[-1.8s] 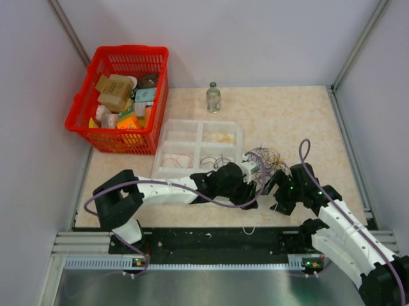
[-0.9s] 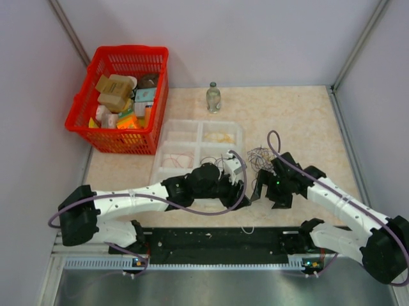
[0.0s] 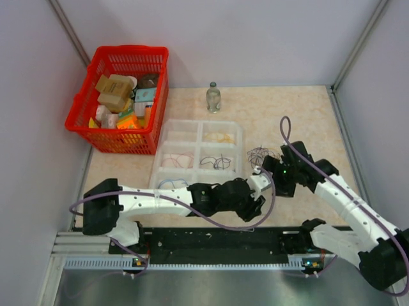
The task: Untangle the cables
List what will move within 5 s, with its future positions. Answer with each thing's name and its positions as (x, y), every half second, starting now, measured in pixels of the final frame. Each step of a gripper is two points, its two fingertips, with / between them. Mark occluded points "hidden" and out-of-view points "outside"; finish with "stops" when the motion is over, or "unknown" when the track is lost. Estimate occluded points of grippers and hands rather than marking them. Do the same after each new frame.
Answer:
white cable: (247, 226) hidden hidden (248, 226) (249, 225) (250, 225) (255, 225) (257, 221) hidden hidden hidden
robot's left gripper: (254, 204)/(260, 213) (250, 209)/(258, 218) (252, 210)/(268, 228) (252, 210)/(266, 224) (257, 211)/(266, 220) (258, 210)/(265, 217) (265, 214)/(266, 216) (260, 216)/(260, 216) (259, 183)/(259, 183) (232, 131)/(232, 131) (222, 133)/(222, 133)
robot's right gripper: (254, 185)/(273, 193) (303, 149)/(322, 165) (298, 153)/(316, 167) (295, 154)/(313, 168) (295, 154)/(313, 168) (295, 156)/(313, 170) (295, 156)/(313, 170) (296, 157)/(314, 171) (287, 147)/(304, 159) (289, 162)/(307, 175) (291, 154)/(309, 167)

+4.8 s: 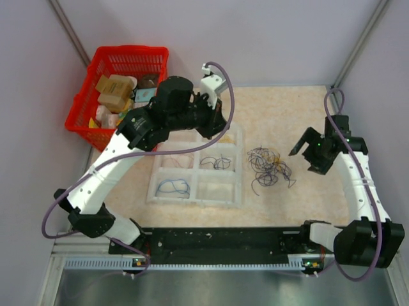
robot's left gripper: (229, 126)/(229, 126) (215, 136)/(215, 136) (188, 146)/(188, 146) (198, 151)/(198, 151) (215, 168)/(215, 168) (220, 179)/(220, 179) (214, 187)/(218, 189) (199, 166)/(208, 171) (212, 161)/(218, 163) (190, 162)/(204, 166) (185, 164)/(199, 167)
robot's right gripper: (291, 155)/(308, 168) (289, 153)/(308, 166) (289, 153)/(307, 167) (288, 154)/(306, 167) (288, 154)/(306, 167) (287, 155)/(305, 167) (287, 155)/(305, 167) (287, 154)/(305, 167) (247, 157)/(262, 161) (236, 164)/(243, 165) (232, 169)/(235, 169)

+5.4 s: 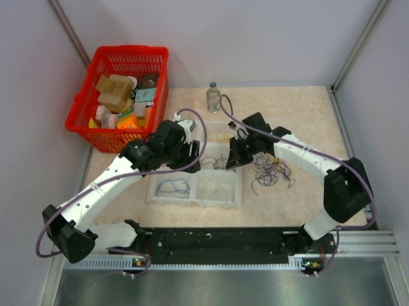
robot's left gripper: (186, 165)/(199, 168) (177, 169)/(191, 172) (176, 170)/(190, 173) (178, 167)/(192, 170) (179, 167)/(192, 170) (180, 167)/(194, 170) (183, 167)/(197, 170) stops
robot's right gripper: (226, 168)/(227, 168) (219, 185)/(219, 185) (212, 185)/(216, 183) (214, 177)/(224, 172) (216, 180)/(219, 178) (209, 177)/(214, 175) (239, 182)/(252, 182) (240, 193)/(250, 199) (239, 194)/(241, 196) (222, 180)/(222, 180) (223, 176)/(231, 175)

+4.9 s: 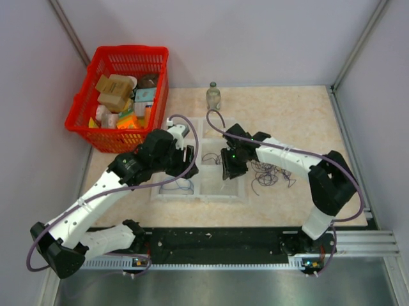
white cable: (262, 161) (262, 161) (262, 161) (262, 161) (264, 163) (273, 155) (278, 156) (279, 154) (278, 144) (281, 142) (288, 139)
tangled purple cables: (269, 168) (269, 168) (269, 168) (269, 168) (271, 170) (275, 167) (277, 170) (278, 170) (276, 168) stops
robot's left gripper: (184, 167)/(197, 171) (188, 165)/(201, 169) (192, 167)/(204, 171) (192, 166)/(204, 171) (205, 166)/(216, 173) (244, 166)/(255, 174) (279, 144)/(289, 151) (289, 149)/(289, 149) (285, 133)/(285, 133) (285, 130)/(285, 130) (299, 129)/(299, 129)
robot's right gripper: (224, 178)/(230, 177) (248, 152)/(259, 154) (253, 146)/(260, 144) (247, 151)/(253, 149) (256, 156)/(257, 156) (275, 135)/(276, 135) (283, 138)/(283, 138) (283, 135)/(285, 137) (305, 149)/(321, 162) (283, 170)/(291, 183) (280, 166)/(280, 168)

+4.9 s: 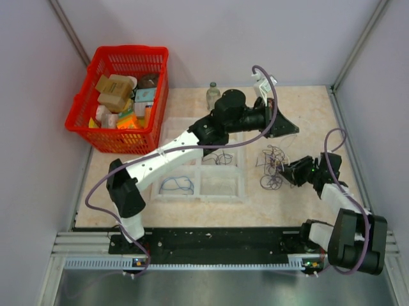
white cable: (287, 143) (293, 110) (213, 90) (225, 107) (222, 113) (224, 120) (224, 127) (224, 130) (228, 149) (224, 163) (221, 177)
tangled purple cables: (274, 168) (274, 173) (268, 177) (266, 178) (266, 178) (275, 177) (285, 176) (287, 177) stops
robot's left gripper: (298, 129)/(298, 129) (291, 106)/(291, 106) (219, 78)/(219, 78) (248, 103)/(248, 103) (228, 105)/(228, 105) (228, 112)/(228, 112) (227, 118)/(227, 118) (228, 120)/(228, 120) (235, 135)/(235, 135) (225, 157)/(225, 157) (222, 167)/(222, 167)
robot's right gripper: (279, 167)/(280, 171) (290, 163)/(290, 164) (302, 148)/(306, 153) (259, 174)/(260, 174) (251, 183)/(252, 183) (278, 183)/(278, 183) (293, 166)/(301, 171) (263, 171)/(278, 175) (262, 180)/(274, 185) (257, 183)/(269, 188) (250, 193)/(263, 197)

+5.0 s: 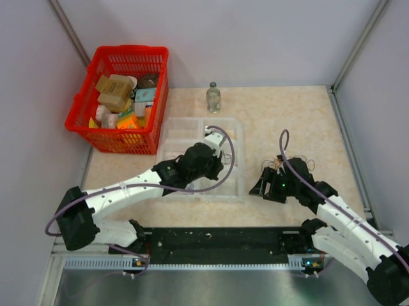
white cable: (220, 178) (223, 182) (225, 184) (226, 184) (226, 184) (226, 184) (226, 185) (224, 188) stops
robot's left gripper: (222, 167)/(222, 167) (220, 187)/(220, 187) (220, 183)/(225, 185) (219, 175)/(228, 180) (210, 173)/(220, 178) (204, 180)/(214, 184) (203, 179)/(213, 183) (203, 179)/(214, 183) stops
robot's right gripper: (250, 192)/(263, 197) (251, 189)/(265, 193) (251, 194)/(262, 199) (248, 190)/(256, 198) (249, 191)/(256, 199) (245, 187)/(245, 187) (235, 183)/(235, 183) (230, 182)/(232, 182) (232, 177)/(242, 177) (237, 179)/(243, 179) (229, 183)/(235, 182)

